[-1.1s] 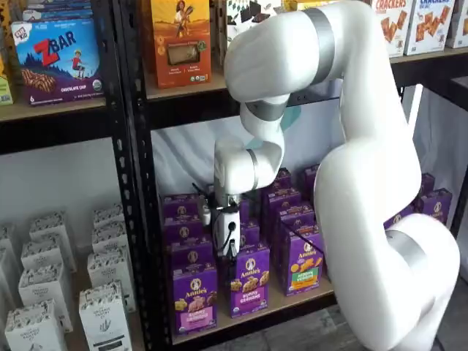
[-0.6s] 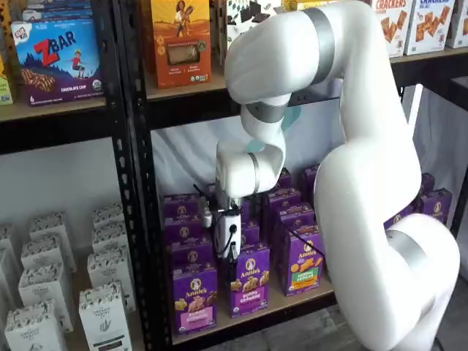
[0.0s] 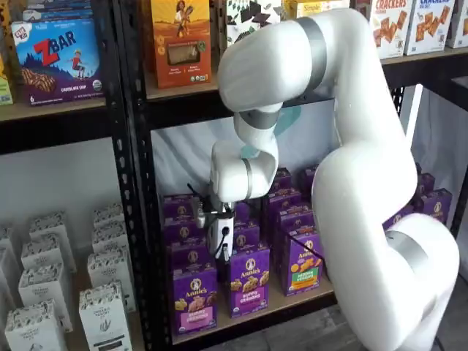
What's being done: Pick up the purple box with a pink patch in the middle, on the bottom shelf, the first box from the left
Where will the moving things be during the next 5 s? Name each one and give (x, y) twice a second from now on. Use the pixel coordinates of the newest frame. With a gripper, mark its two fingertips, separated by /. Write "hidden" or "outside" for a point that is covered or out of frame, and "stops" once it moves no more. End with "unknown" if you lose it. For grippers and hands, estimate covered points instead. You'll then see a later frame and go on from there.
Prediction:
white gripper with black fingers: (223, 282)/(217, 263) (215, 279)/(210, 262) (213, 283)/(208, 265) (211, 287)/(206, 269) (209, 290)/(204, 272) (209, 292)/(204, 274) (208, 293)/(203, 275) (206, 293)/(201, 276) (206, 293)/(201, 277) (205, 293)/(201, 279) (205, 293)/(202, 282)

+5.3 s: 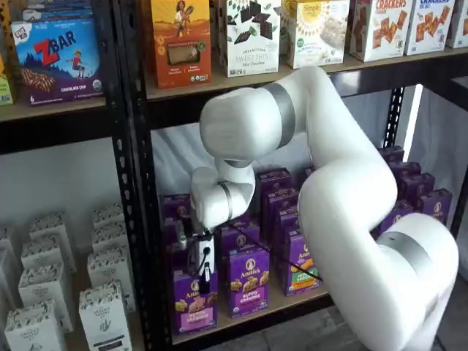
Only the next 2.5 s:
purple box with pink patch: (196, 301) (197, 303) (198, 304) (209, 306) (220, 302) (227, 296)
white gripper with black fingers: (205, 293)/(202, 283) (206, 294)/(203, 284) (208, 295)/(205, 285) (219, 294)/(216, 284) (230, 288)/(227, 279) (236, 284)/(233, 274)

